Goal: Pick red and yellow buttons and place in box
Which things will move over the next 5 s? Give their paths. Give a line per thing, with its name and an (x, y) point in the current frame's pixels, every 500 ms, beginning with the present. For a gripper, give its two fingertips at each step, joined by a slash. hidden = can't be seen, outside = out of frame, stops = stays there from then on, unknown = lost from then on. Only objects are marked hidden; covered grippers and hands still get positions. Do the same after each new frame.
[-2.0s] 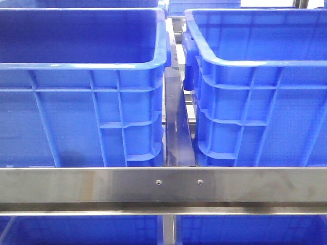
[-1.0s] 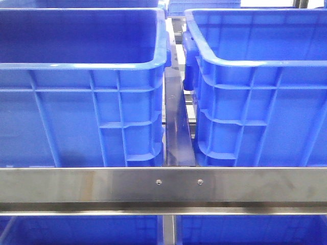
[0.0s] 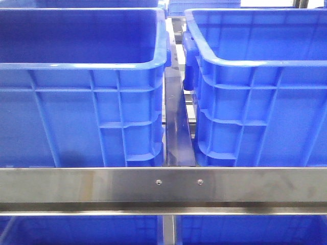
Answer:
left gripper: outside outside (22, 30)/(58, 31) (61, 80)/(95, 79) (68, 83)/(97, 81) (64, 51)/(88, 46) outside outside outside outside outside

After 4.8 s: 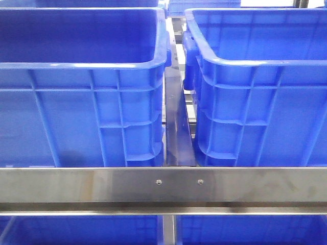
red push button: hidden hidden hidden hidden hidden hidden hidden (220, 1) hidden (278, 35) hidden
right gripper: outside outside outside outside outside outside outside outside outside (271, 26)/(290, 27) (265, 43)/(284, 44)

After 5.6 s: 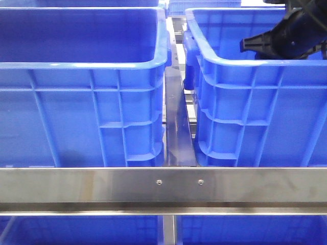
right gripper: (257, 63)/(276, 65) (251, 68)/(278, 70) (253, 65)/(287, 67) outside outside outside outside outside outside outside outside

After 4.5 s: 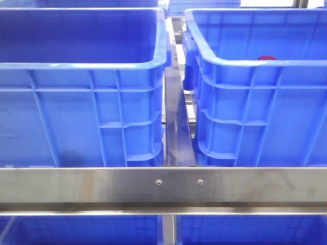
left gripper: outside outside outside outside (0, 65)/(22, 64) (1, 95)/(30, 94) (5, 87)/(23, 85) (0, 18)/(11, 13) outside outside outside

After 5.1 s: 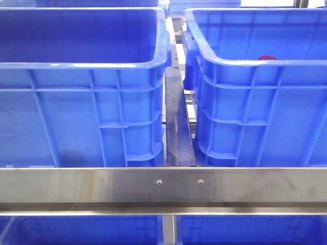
right gripper: outside outside outside outside outside outside outside outside outside (316, 54)/(326, 56) (309, 53)/(326, 54)

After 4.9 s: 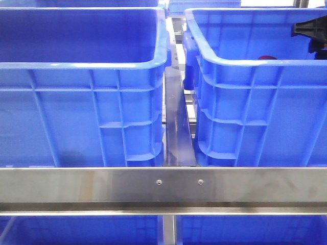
right gripper: (311, 51)/(326, 53) (302, 61)/(321, 62) (293, 65)/(324, 66) outside outside outside outside outside outside outside outside

